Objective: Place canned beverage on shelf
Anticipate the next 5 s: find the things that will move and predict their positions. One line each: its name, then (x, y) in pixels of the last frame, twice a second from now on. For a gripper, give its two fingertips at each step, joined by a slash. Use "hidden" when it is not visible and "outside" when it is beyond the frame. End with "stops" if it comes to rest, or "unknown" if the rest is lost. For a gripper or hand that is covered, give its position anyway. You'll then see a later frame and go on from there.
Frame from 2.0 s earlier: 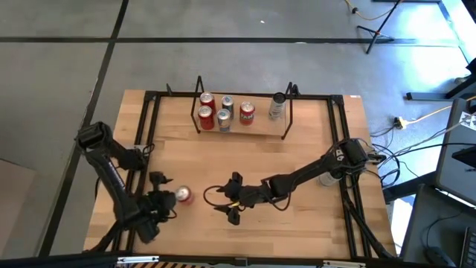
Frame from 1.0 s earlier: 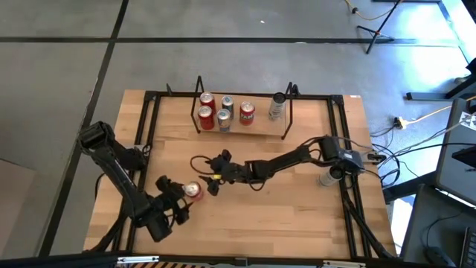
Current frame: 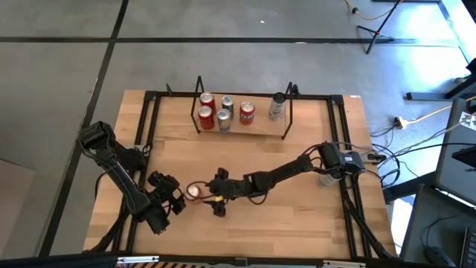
red soda can: (194, 194) (193, 194) (193, 194) (194, 195) (194, 195) (193, 195) (205, 173) (217, 152) (234, 144) (242, 129) (245, 121)
robot's left gripper: (174, 178)/(186, 191) (168, 187)/(178, 201) (168, 190)/(178, 204) (169, 192)/(179, 206) (169, 192)/(179, 206) (169, 194)/(178, 208) (168, 199)/(175, 217) (171, 190)/(177, 208) (175, 180)/(182, 197) (179, 174)/(186, 191) (180, 170)/(188, 188)
robot's right gripper: (202, 200)/(204, 186) (193, 198)/(195, 182) (188, 196)/(190, 176) (185, 198)/(187, 179) (188, 201)/(190, 183) (190, 199)/(191, 186) (198, 184)/(198, 169) (216, 153)/(217, 140) (234, 151)/(234, 139) (237, 128)/(241, 117) (241, 123)/(245, 112)

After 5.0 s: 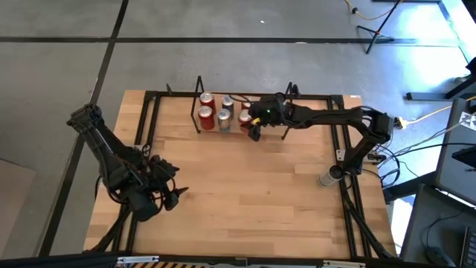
robot's right gripper: (241, 123)/(245, 112) (241, 123)/(245, 113) (242, 122)/(249, 108) (252, 138)/(255, 125) (297, 156)/(304, 145) (314, 163)/(327, 150) (321, 172)/(330, 161) (329, 178)/(338, 168) (330, 179)/(338, 169) (325, 176)/(336, 168) (318, 177)/(330, 172)

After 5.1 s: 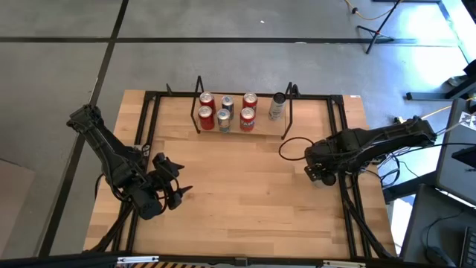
tall silver can with dark lid: (326, 176) (324, 176) (324, 176) (324, 176) (317, 178) (300, 184) (283, 190) (273, 194) hidden hidden hidden
robot's right gripper: (317, 177)/(328, 172) (316, 171)/(327, 163) (312, 171)/(324, 160) (318, 175)/(330, 163) (323, 181)/(336, 170) (321, 183)/(329, 176) (290, 192)/(294, 183) (281, 196)/(277, 186) (280, 201)/(273, 182) (275, 200)/(287, 184) (265, 194)/(281, 182)

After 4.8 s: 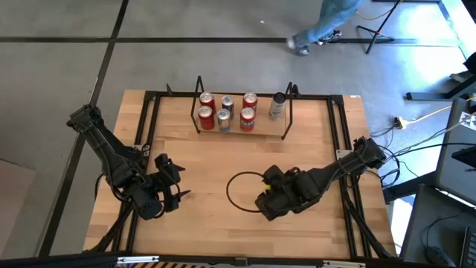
robot's right gripper: (262, 195)/(278, 183) (265, 196)/(280, 183) (267, 198)/(276, 189) (269, 211)/(265, 199) (262, 220)/(252, 212) (264, 217)/(253, 204) (264, 220)/(266, 202) (259, 224)/(267, 209) (256, 222)/(266, 205) (247, 217)/(258, 202) (250, 218)/(259, 205)

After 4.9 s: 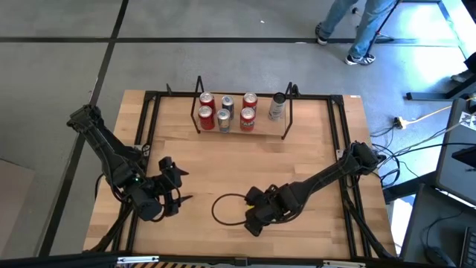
robot's left gripper: (189, 175)/(193, 196) (189, 175)/(193, 196) (189, 175)/(193, 196) (190, 171)/(195, 192) (190, 171)/(195, 192) (190, 171)/(195, 192) (191, 170)/(196, 190) (189, 170)/(193, 191) (185, 163)/(190, 183) (185, 161)/(190, 181) (185, 158)/(191, 178)
robot's right gripper: (249, 219)/(260, 204) (256, 221)/(255, 208) (258, 213)/(251, 201) (262, 212)/(255, 192) (252, 206)/(262, 189) (248, 204)/(260, 189) (251, 203)/(255, 193) (263, 165)/(268, 155) (270, 131)/(273, 120) (269, 119)/(270, 109) (271, 124)/(272, 114)

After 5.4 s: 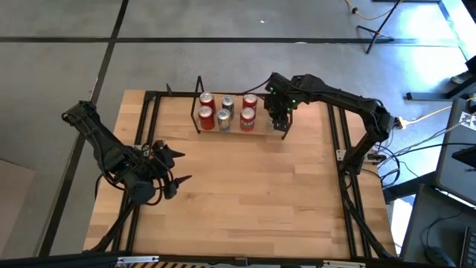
robot's left gripper: (186, 156)/(192, 176) (186, 154)/(193, 173) (186, 153)/(193, 172) (186, 153)/(193, 172) (189, 153)/(197, 172) (204, 157)/(206, 165) (221, 147)/(221, 147) (217, 129)/(217, 129) (216, 145)/(216, 146) (206, 141)/(206, 141) (192, 141)/(192, 141)
robot's right gripper: (273, 121)/(274, 111) (274, 121)/(275, 112) (276, 122)/(277, 110) (279, 118)/(281, 103) (257, 117)/(264, 109) (254, 158)/(255, 153) (286, 148)/(286, 147) (306, 146)/(306, 146) (305, 153)/(305, 153) (304, 158)/(304, 158) (299, 161)/(299, 160)

